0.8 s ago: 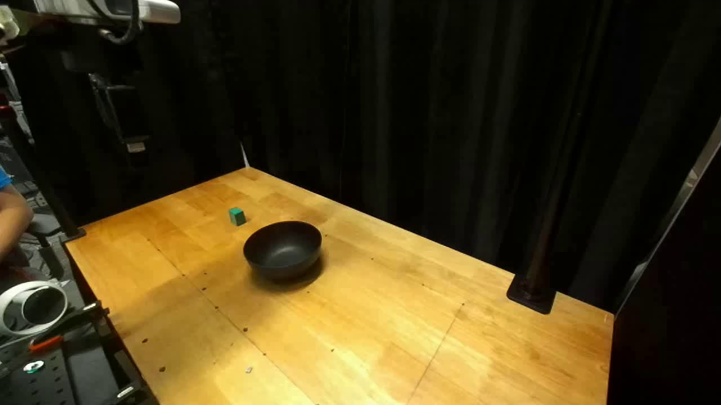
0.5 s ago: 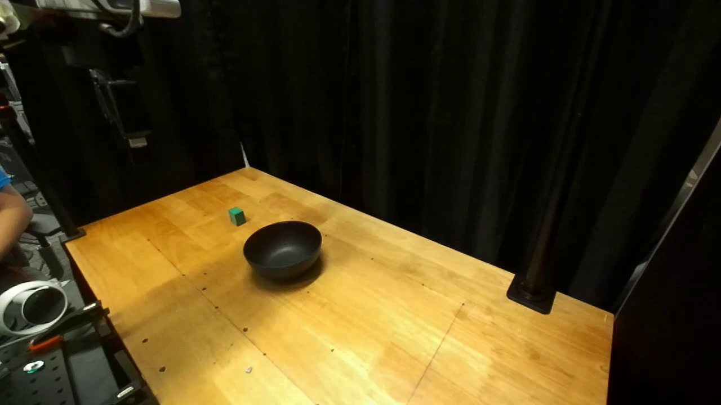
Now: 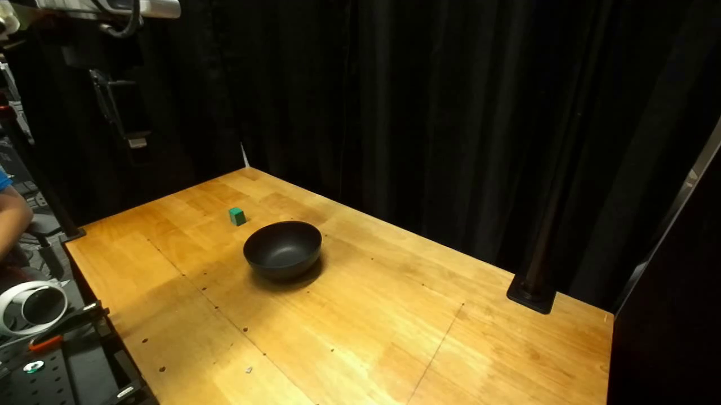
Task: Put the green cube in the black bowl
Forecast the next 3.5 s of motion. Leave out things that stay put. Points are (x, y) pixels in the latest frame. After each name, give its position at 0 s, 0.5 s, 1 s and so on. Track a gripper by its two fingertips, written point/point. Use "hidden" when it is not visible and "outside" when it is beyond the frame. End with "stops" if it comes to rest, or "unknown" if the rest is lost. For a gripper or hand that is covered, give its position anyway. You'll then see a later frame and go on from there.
green cube: (237, 216) (237, 216) (237, 216) (237, 216) (238, 217) (240, 218) (251, 205) (259, 192)
gripper: (144, 163)/(129, 148) (184, 181)/(166, 170) (210, 208)/(193, 198) (227, 218)/(211, 208) (244, 219)/(230, 212) (248, 223)/(241, 220) (262, 196)/(256, 194) (266, 207)/(261, 203)

